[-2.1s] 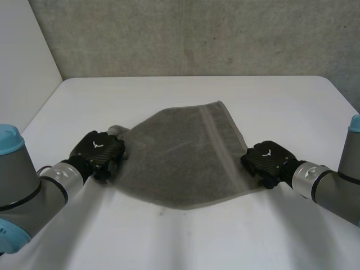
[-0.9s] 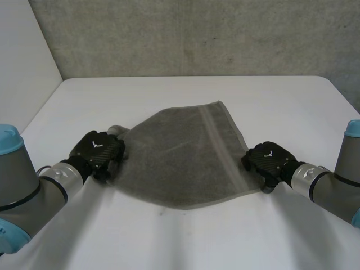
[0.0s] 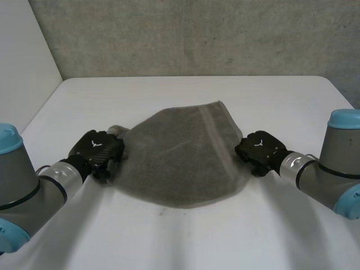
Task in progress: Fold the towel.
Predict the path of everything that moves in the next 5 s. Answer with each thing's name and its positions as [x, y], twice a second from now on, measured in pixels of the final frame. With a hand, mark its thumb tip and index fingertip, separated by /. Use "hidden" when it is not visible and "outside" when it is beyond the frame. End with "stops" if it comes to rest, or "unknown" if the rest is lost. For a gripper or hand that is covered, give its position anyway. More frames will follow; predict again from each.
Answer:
grey towel: [182, 155] [190, 152] [202, 152] [211, 154] [211, 163] [209, 171] [202, 174] stops
left five-fingered robot hand: [106, 180]/[124, 157] [107, 183]/[127, 145] [109, 165]/[121, 142] [111, 152]/[118, 140] [115, 157]/[126, 137] [115, 166]/[128, 140] [97, 191]/[111, 165] [81, 207]/[99, 171] [81, 210]/[99, 178] [84, 205]/[99, 177] [86, 200]/[98, 180]
right five-fingered robot hand: [254, 173]/[245, 161] [279, 159]/[270, 146] [297, 163]/[288, 150] [312, 165]/[302, 152] [310, 160]/[300, 148] [308, 156]/[297, 144] [307, 156]/[296, 144] [304, 158]/[294, 146] stops

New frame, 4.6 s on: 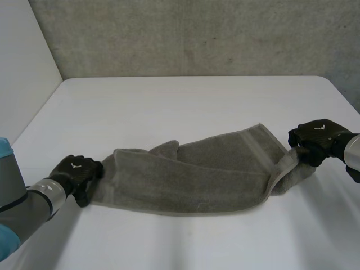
grey towel: [202, 174] [202, 174] [203, 168] [210, 151] [217, 121] [205, 82] [197, 101] [205, 151] [214, 161] [217, 154] [217, 152]
left five-fingered robot hand: [84, 204]/[100, 177] [86, 199]/[98, 181] [79, 177]/[87, 163] [62, 127]/[69, 116] [62, 60]/[69, 49] [93, 48]/[96, 36] [95, 111]/[98, 100] [83, 167]/[89, 156] [93, 159]/[99, 150] [110, 138]/[115, 129] [116, 135]/[123, 122]
right five-fingered robot hand: [304, 159]/[293, 147] [304, 159]/[293, 147] [312, 142]/[302, 130] [318, 129]/[308, 118] outside [314, 30]/[305, 19] [303, 100]/[295, 87] [331, 156]/[320, 144] [337, 157]/[327, 145] [320, 141]/[312, 129] [313, 143]/[303, 120]

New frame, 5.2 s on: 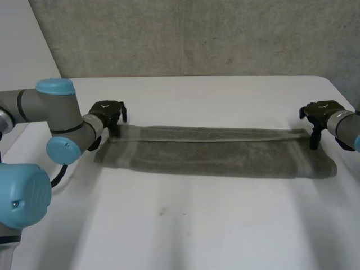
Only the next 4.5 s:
grey towel: [217, 152] [216, 150] [216, 150] [232, 152] [240, 152] [225, 153] [206, 156] [202, 156] [192, 157] [184, 157]
left five-fingered robot hand: [118, 136]/[125, 121] [118, 120]/[127, 75] [116, 163]/[129, 113] [116, 166]/[128, 115] [114, 165]/[126, 113] [112, 159]/[124, 107] [123, 157]/[136, 105] [140, 153]/[155, 102] [143, 139]/[153, 87] [145, 128]/[152, 74]
right five-fingered robot hand: [313, 147]/[301, 118] [335, 113]/[323, 70] [326, 172]/[308, 141] [347, 166]/[335, 144] [313, 139]/[303, 122] [211, 123]/[198, 108] [201, 161]/[189, 146] [252, 168]/[239, 145] [224, 149]/[209, 111] [202, 134]/[185, 84]

